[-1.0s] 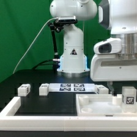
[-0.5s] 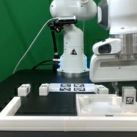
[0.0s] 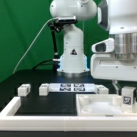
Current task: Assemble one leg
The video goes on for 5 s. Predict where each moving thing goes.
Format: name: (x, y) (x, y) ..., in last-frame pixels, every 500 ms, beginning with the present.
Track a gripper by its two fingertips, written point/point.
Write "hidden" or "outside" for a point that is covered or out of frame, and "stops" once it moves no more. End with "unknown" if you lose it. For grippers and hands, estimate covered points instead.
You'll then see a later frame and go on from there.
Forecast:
white table leg with markers: (128, 100) (129, 101) (130, 101) (130, 101) (130, 101) (130, 101) (130, 101) (128, 101) (125, 101) (119, 101) (111, 101)
white square tabletop: (106, 106) (107, 106) (107, 107) (107, 107) (107, 107) (107, 107) (107, 107) (106, 107) (104, 106) (100, 106) (95, 105)
gripper: (123, 95)/(134, 96) (125, 95)/(132, 98) (128, 95)/(130, 98) (128, 94)/(132, 100) (127, 92)/outside (121, 94)/outside (120, 95)/outside (114, 97)/outside (120, 96)/(132, 96) (114, 96)/(125, 96) (106, 95)/(115, 97)

